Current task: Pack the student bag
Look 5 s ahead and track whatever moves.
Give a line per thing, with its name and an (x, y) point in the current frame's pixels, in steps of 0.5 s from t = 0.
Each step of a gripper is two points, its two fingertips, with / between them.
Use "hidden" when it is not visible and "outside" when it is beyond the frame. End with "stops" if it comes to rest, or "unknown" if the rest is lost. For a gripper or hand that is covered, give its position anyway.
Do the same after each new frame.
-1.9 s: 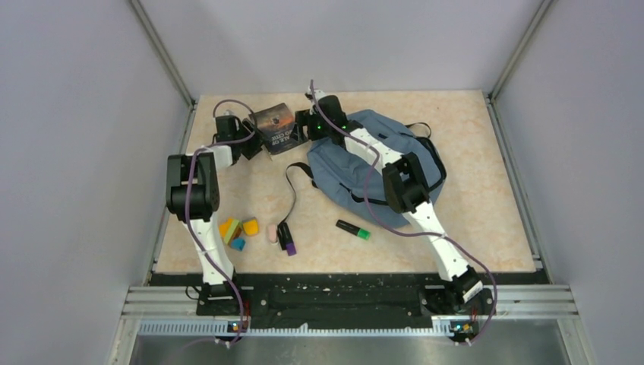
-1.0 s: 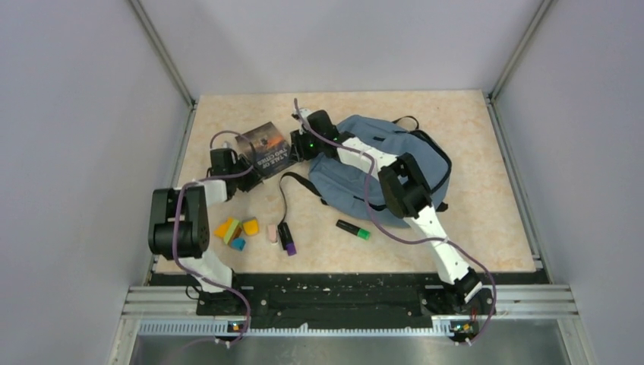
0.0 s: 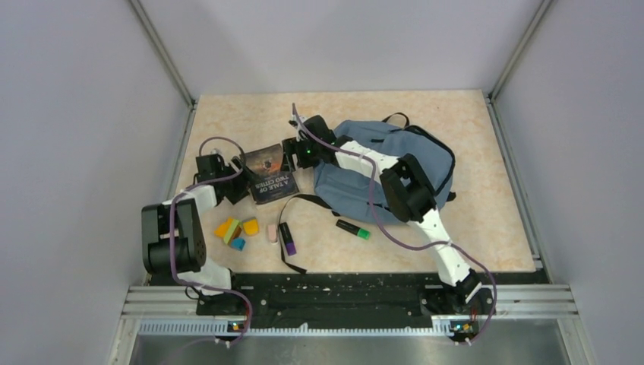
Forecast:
dark paperback book: (271, 173) (270, 173) (270, 176) (270, 172) (267, 174) (263, 172) (262, 184) stops
robot's left gripper: (249, 192)/(262, 179) (254, 186)/(256, 184) (257, 188)/(257, 188) (258, 177)/(258, 177) (260, 170)/(260, 170) (254, 163)/(254, 163) (246, 151)/(248, 150) (240, 186)/(252, 176) (233, 184)/(247, 175) stops
robot's right gripper: (280, 172)/(295, 167) (274, 170)/(285, 169) (280, 167)/(286, 169) (282, 162)/(286, 163) (275, 168)/(280, 169) (274, 175)/(279, 177) (274, 177)/(280, 181) (281, 176)/(291, 178) stops

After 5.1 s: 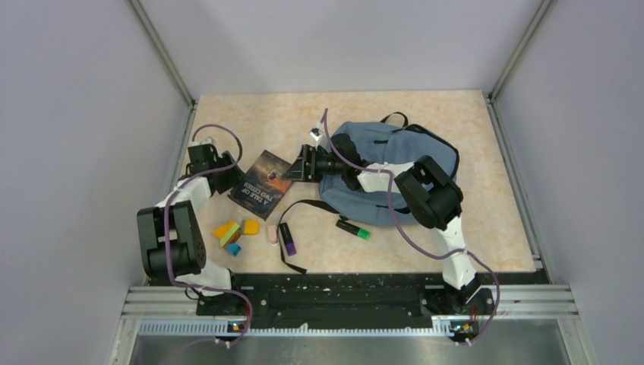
dark paperback book: (262, 185) (264, 184) (265, 184) (265, 180) (258, 159) (269, 160) (299, 161) (313, 161) (312, 163) (309, 169) (309, 169)
robot's left gripper: (236, 184)/(247, 177) (241, 178)/(248, 172) (243, 184)/(250, 179) (251, 186)/(251, 186) (248, 155)/(248, 155) (281, 134)/(281, 134) (314, 149)/(314, 149) (314, 159)/(314, 159) (303, 164)/(308, 161) (273, 167)/(290, 158) (290, 176)/(301, 170)
robot's right gripper: (281, 178)/(290, 180) (281, 179)/(290, 180) (281, 179)/(289, 180) (282, 180)/(291, 182) (294, 173)/(304, 176) (317, 161)/(332, 162) (349, 169)/(364, 173) (343, 177)/(356, 178) (328, 168)/(343, 168) (326, 164)/(341, 165) (321, 164)/(334, 165)

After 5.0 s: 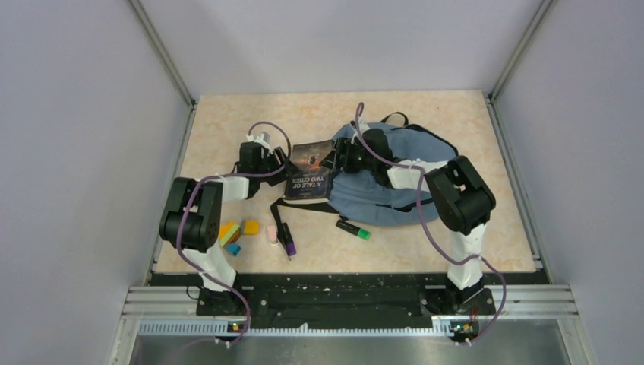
dark paperback book: (309, 169) (311, 170) (313, 168) (326, 169) (347, 164) (388, 155) (420, 151) (422, 154) (427, 162) (441, 173) (436, 179)
blue-grey backpack: (391, 173) (391, 173) (389, 171) (394, 171) (397, 171) (395, 172) (386, 169) (366, 161) (344, 155) stops
robot's left gripper: (290, 176)/(301, 171) (294, 174)/(298, 172) (293, 173)/(300, 170) (277, 150)/(292, 149) (290, 173)/(304, 171) (325, 185)/(338, 183) (337, 192)/(339, 191) (304, 150)/(304, 150) (286, 129)/(301, 128) (369, 167)/(381, 180) (368, 171)/(379, 182)
robot's right gripper: (320, 164)/(333, 165) (315, 165)/(324, 166) (318, 164)/(321, 164) (332, 163)/(336, 162) (343, 177)/(346, 176) (400, 138)/(404, 138) (428, 142)/(433, 141) (424, 148)/(429, 148) (431, 152)/(436, 152) (445, 166)/(450, 166) (440, 170)/(445, 171)

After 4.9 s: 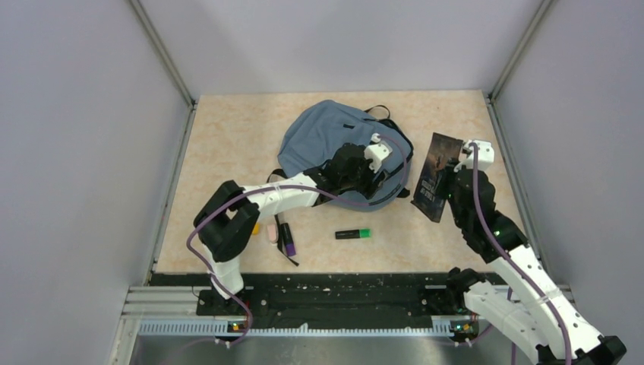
dark paperback book: (438, 177) (427, 189) (400, 196) (398, 171) (395, 162) (388, 175) (379, 172) (376, 166) (377, 161) (371, 168) (364, 171)
blue-grey backpack: (345, 155) (345, 155) (351, 164) (349, 169) stops
robot's left gripper: (368, 171)/(382, 186) (368, 164)/(368, 164) (362, 156)/(362, 156) (356, 161)/(356, 161) (356, 162)/(356, 162) (356, 160)/(356, 160) (356, 160)/(356, 160) (355, 159)/(355, 159) stops
robot's right gripper: (440, 170)/(445, 171) (431, 182)/(435, 182) (403, 193)/(406, 194) (404, 167)/(406, 169) (401, 155)/(402, 157) (393, 171)/(395, 174) (382, 157)/(382, 160) (376, 161)/(377, 164) (382, 152)/(383, 154) (374, 161)/(375, 164) (359, 158)/(360, 161)

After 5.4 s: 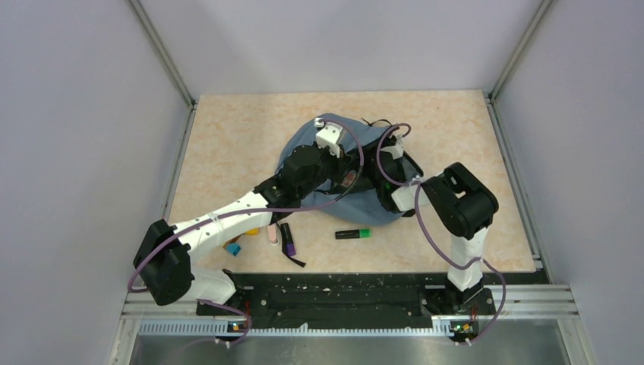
robot's left gripper: (352, 156)/(352, 156) (338, 151)/(356, 160) (311, 175)/(331, 183) (298, 197)/(316, 200) (310, 198)/(324, 195) (310, 196)/(322, 193) (317, 193)/(318, 193) (327, 195)/(327, 195) (345, 208)/(345, 208) (369, 214)/(369, 214) (339, 203)/(355, 206)
robot's right gripper: (346, 150)/(348, 152) (352, 153)/(364, 161) (395, 154)/(416, 164) (423, 166)/(446, 177) (413, 185)/(434, 194) (412, 185)/(433, 193) (412, 185)/(433, 193) (411, 187)/(433, 194) (407, 189)/(426, 195) (404, 189)/(422, 194) (390, 192)/(409, 190)

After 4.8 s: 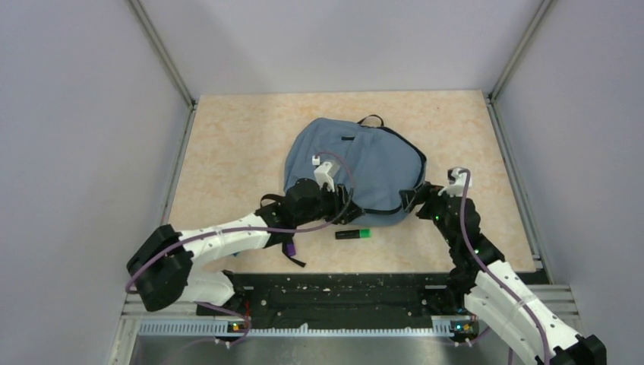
blue-grey backpack: (355, 171) (355, 171) (355, 171) (355, 171) (355, 171) (355, 171) (355, 171) (355, 170) (355, 169) (349, 163) (343, 158)
robot's left gripper: (355, 209)/(364, 211) (319, 207)/(339, 207) (296, 212)/(314, 205) (296, 208)/(313, 200) (299, 206)/(314, 199) (301, 206)/(310, 201) (301, 205)/(310, 200) (301, 205)/(310, 201) (303, 196)/(303, 196) (299, 172)/(299, 172) (283, 153)/(287, 151)
robot's right gripper: (402, 190)/(422, 193) (369, 202)/(386, 197) (352, 212)/(365, 208) (353, 216)/(360, 214) (352, 215)/(361, 212) (353, 207)/(359, 206) (352, 209)/(357, 207) (353, 211)/(357, 210) (356, 210)/(356, 210) (365, 202)/(365, 202) (371, 212)/(372, 212)

